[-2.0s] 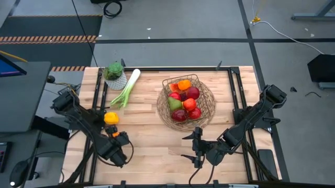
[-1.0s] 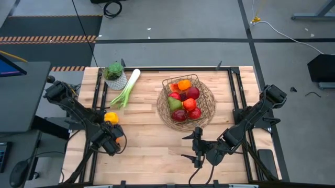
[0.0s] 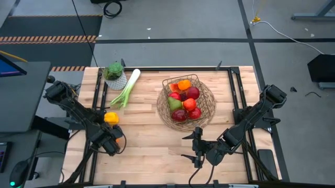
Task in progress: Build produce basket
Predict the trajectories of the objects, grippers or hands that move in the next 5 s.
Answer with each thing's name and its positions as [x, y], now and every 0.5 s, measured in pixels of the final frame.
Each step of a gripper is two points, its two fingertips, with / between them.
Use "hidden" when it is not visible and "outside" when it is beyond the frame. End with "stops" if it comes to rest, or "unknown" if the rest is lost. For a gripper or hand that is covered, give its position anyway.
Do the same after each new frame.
orange: [115, 138] [126, 139] [152, 126] [172, 113] [186, 108] [191, 107] [190, 105] [189, 102] [187, 98] stops
robot's left gripper: [111, 136]/[115, 145] [126, 134]/[129, 144] [155, 120]/[156, 132] [176, 103]/[176, 115] [191, 100]/[191, 113] [193, 101]/[193, 114] [193, 100]/[192, 113] [189, 93]/[189, 106] [187, 91]/[189, 104] stops
robot's right gripper: [182, 155]/[183, 139] [182, 155]/[183, 139] [181, 150]/[183, 134] [187, 119]/[196, 105] [185, 109]/[195, 97] [184, 109]/[194, 97] [184, 109]/[193, 96] [186, 107]/[194, 95] [185, 100]/[193, 88] [182, 96]/[191, 84] [182, 96]/[190, 84]

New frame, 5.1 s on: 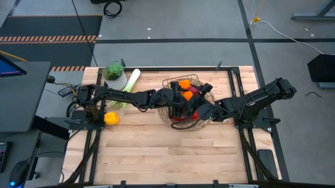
small orange fruit: [184, 85] [184, 85] [184, 85] [184, 85] [183, 86] [176, 86] stops
round dark red fruit: [193, 93] [193, 93] [193, 93] [193, 92] [192, 90] [190, 86] stops
robot's left gripper: [189, 90]/[190, 103] [187, 88]/[188, 101] [185, 88]/[184, 100] [185, 91]/[184, 103] [187, 91]/[185, 105] [184, 87]/[184, 101] [168, 89]/[167, 103] [145, 76]/[154, 87] [134, 84]/[143, 91] [128, 86]/[139, 92] [121, 90]/[132, 96]
robot's right gripper: [182, 96]/[190, 84] [181, 100]/[189, 88] [181, 104]/[188, 91] [181, 99]/[188, 86] [182, 96]/[188, 84] [183, 95]/[190, 83] [182, 96]/[191, 83] [183, 90]/[191, 78] [184, 87]/[192, 76] stops

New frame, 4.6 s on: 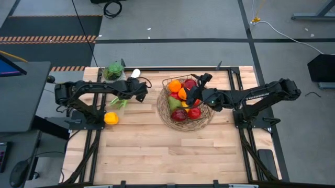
green and white celery: [126, 90] [126, 90] [126, 90] [126, 90] [127, 90] [128, 89] [143, 90] [151, 87] [160, 90] [169, 93] [174, 93]
robot's left gripper: [127, 87]/[138, 92] [122, 89]/[133, 95] [123, 93]/[133, 98] [124, 93]/[134, 98] [123, 92]/[133, 97] [126, 93]/[131, 96] [141, 93]/[142, 94] [147, 90]/[148, 91] [158, 94]/[159, 96] [163, 89]/[163, 90] [172, 87]/[171, 88]
robot's right gripper: [183, 86]/[191, 74] [183, 87]/[191, 75] [183, 87]/[190, 75] [182, 89]/[188, 77] [181, 90]/[188, 77] [180, 91]/[186, 78] [181, 90]/[187, 78] [186, 89]/[194, 78] [188, 92]/[197, 81] [186, 90]/[196, 78] [184, 91]/[193, 81]

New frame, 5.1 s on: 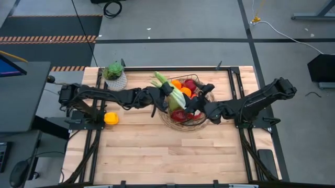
robot's left gripper: [173, 87]/[172, 88] [178, 90]/[177, 91] [178, 93]/[176, 95] [179, 89]/[175, 95] [172, 79]/[169, 86] [157, 71]/[158, 79] [148, 69]/[150, 76] [138, 87]/[143, 97] [116, 108]/[122, 118] [108, 112]/[112, 122] [107, 110]/[112, 119]
robot's right gripper: [183, 92]/[192, 81] [178, 99]/[186, 88] [177, 99]/[184, 89] [179, 98]/[186, 89] [183, 97]/[190, 88] [183, 100]/[192, 89] [187, 97]/[195, 88] [190, 93]/[200, 84] stops

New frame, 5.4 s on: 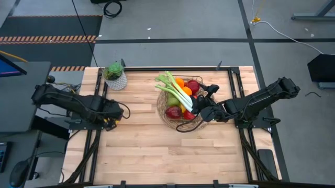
yellow bell pepper: [111, 118] [111, 118] [110, 118] [111, 117] [110, 116] [113, 116] [117, 115] [120, 115] stops
robot's left gripper: [106, 112]/[111, 122] [106, 113]/[111, 121] [111, 117]/[116, 126] [109, 114]/[114, 123] [108, 114]/[114, 122] [109, 112]/[117, 118] [110, 112]/[118, 118] [125, 112]/[128, 114] [122, 111]/[125, 115] [117, 110]/[123, 117] [115, 106]/[123, 115]
robot's right gripper: [191, 95]/[198, 84] [191, 95]/[198, 84] [190, 95]/[198, 84] [190, 96]/[198, 84] [189, 97]/[197, 86] [189, 98]/[196, 86] [189, 99]/[195, 87] [193, 99]/[200, 88] [195, 101]/[202, 89] stops

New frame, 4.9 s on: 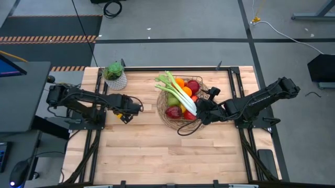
yellow bell pepper: [121, 113] [125, 113] [132, 109] [159, 103] [181, 99] [190, 100] [189, 100] [185, 102] stops
robot's left gripper: [115, 106]/[123, 114] [117, 111]/[125, 118] [129, 109]/[134, 115] [157, 98]/[159, 108] [180, 95]/[180, 106] [188, 94]/[188, 105] [186, 94]/[186, 105] [185, 93]/[184, 107] [180, 94]/[179, 108] [168, 90]/[168, 105] [165, 93]/[167, 106]
robot's right gripper: [195, 102]/[201, 90] [195, 102]/[201, 90] [195, 102]/[201, 90] [194, 101]/[201, 89] [190, 95]/[199, 82] [187, 98]/[195, 85] [187, 98]/[195, 85] [188, 99]/[196, 86] [190, 103]/[197, 90] [194, 107]/[200, 95] [197, 107]/[204, 94]

